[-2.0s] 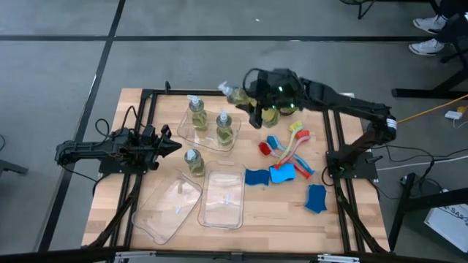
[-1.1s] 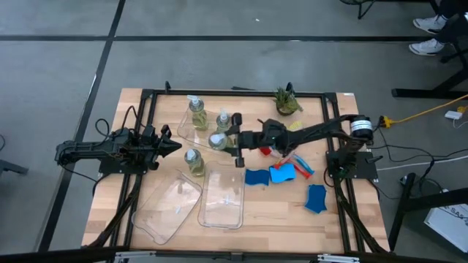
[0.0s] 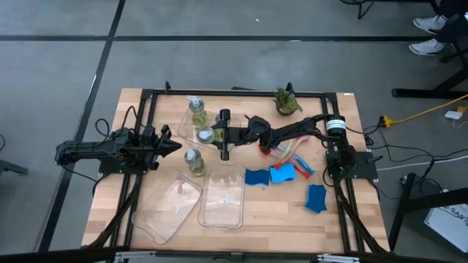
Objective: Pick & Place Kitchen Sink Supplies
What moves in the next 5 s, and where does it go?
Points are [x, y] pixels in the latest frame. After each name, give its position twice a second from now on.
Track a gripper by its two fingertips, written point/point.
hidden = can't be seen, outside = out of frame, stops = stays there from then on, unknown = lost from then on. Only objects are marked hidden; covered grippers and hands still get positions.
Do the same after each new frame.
soap pump bottle: [209, 135] [209, 137] [209, 138] [207, 140] [216, 143] [241, 121] [240, 124] [244, 129] [253, 124] [254, 114] [249, 107]
robot's right gripper: [201, 141]/[201, 132] [201, 142]/[201, 133] [202, 141]/[202, 132] [200, 144]/[200, 134] [211, 143]/[212, 133] [232, 120]/[237, 111] [232, 122]/[237, 114] [230, 140]/[234, 131] [252, 128]/[256, 121] [246, 110]/[251, 104] [240, 107]/[245, 102]

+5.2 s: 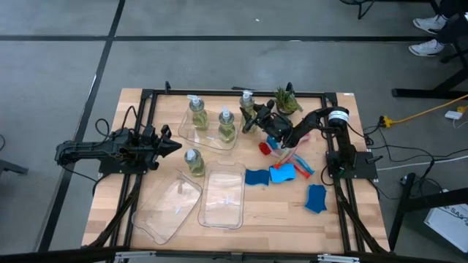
soap pump bottle: [248, 107] [246, 115] [249, 120] [252, 121] [253, 122] [254, 123] [254, 124] stops
robot's right gripper: [240, 107]/[246, 102] [237, 115]/[243, 109] [238, 118]/[247, 110] [240, 122]/[252, 112] [246, 118]/[259, 110] [249, 119]/[263, 111] [247, 121]/[261, 114] [246, 122]/[261, 115] [248, 128]/[267, 120] [244, 145]/[258, 136] [237, 147]/[240, 146]

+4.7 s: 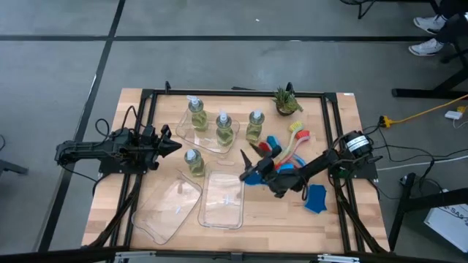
soap pump bottle: [197, 115] [197, 115] [197, 115] [197, 115] [197, 113] [194, 110] [192, 108] stops
soap pump bottle: [224, 129] [224, 129] [224, 129] [224, 129] [224, 127] [222, 123] [220, 119] stops
clear plastic tray: [208, 132] [208, 132] [208, 132] [208, 132] [207, 130] [205, 127] [204, 124] stops
robot's right gripper: [241, 149]/[249, 143] [233, 146]/[234, 145] [226, 150]/[227, 149] [229, 155]/[230, 154] [229, 151]/[230, 150] [230, 136]/[231, 135] [221, 130]/[222, 129] [215, 145]/[216, 143] [237, 138]/[238, 137] [259, 135]/[265, 130] [259, 131]/[275, 121]

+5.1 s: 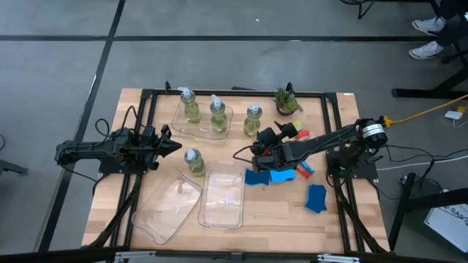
soap pump bottle: [252, 122] [252, 122] [252, 122] [252, 122] [252, 122] [252, 122] [251, 122] [248, 123] [246, 129] [236, 128] [224, 126]
robot's right gripper: [259, 131]/[275, 121] [256, 129]/[273, 120] [254, 121]/[273, 112] [249, 113]/[266, 104] [245, 106]/[262, 97] [248, 105]/[256, 100] [248, 105]/[252, 103] [243, 109]/[247, 106] [239, 117]/[244, 112] [225, 122]/[228, 116] [212, 117]/[215, 111]

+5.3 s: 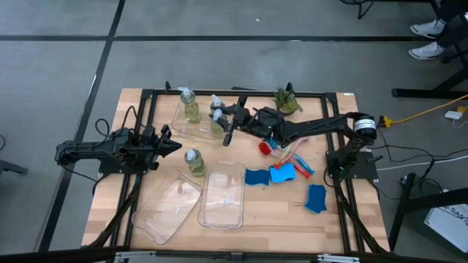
robot's right gripper: [209, 113]/[212, 107] [209, 108]/[211, 102] [208, 110]/[211, 105] [209, 113]/[213, 107] [210, 116]/[217, 106] [208, 122]/[216, 105] [212, 130]/[218, 113] [217, 152]/[220, 136] [214, 153]/[215, 150] [216, 149]/[216, 149] [218, 141]/[218, 141]

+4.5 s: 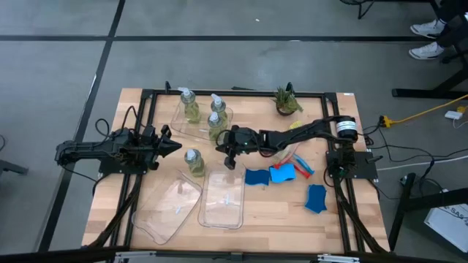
soap pump bottle: [216, 129] [216, 129] [224, 111] stops
soap pump bottle: [219, 114] [219, 114] [219, 99] stops
clear plastic tray: [203, 123] [203, 123] [205, 113] stops
robot's left gripper: [182, 146]/[181, 146] [182, 146]/[181, 146] [182, 146]/[181, 146] [182, 146]/[181, 146] [182, 146]/[181, 146] [181, 140]/[181, 141] [179, 148]/[179, 148] [181, 156]/[180, 157] [188, 152]/[186, 159] [194, 148]/[191, 159] [199, 148]/[197, 160]
robot's right gripper: [216, 149]/[216, 149] [218, 141]/[218, 141] [232, 122]/[232, 122] [241, 122]/[241, 121] [251, 131]/[251, 130] [251, 131]/[251, 131] [250, 135]/[250, 135] [250, 135]/[250, 135] [250, 134]/[250, 134] stops

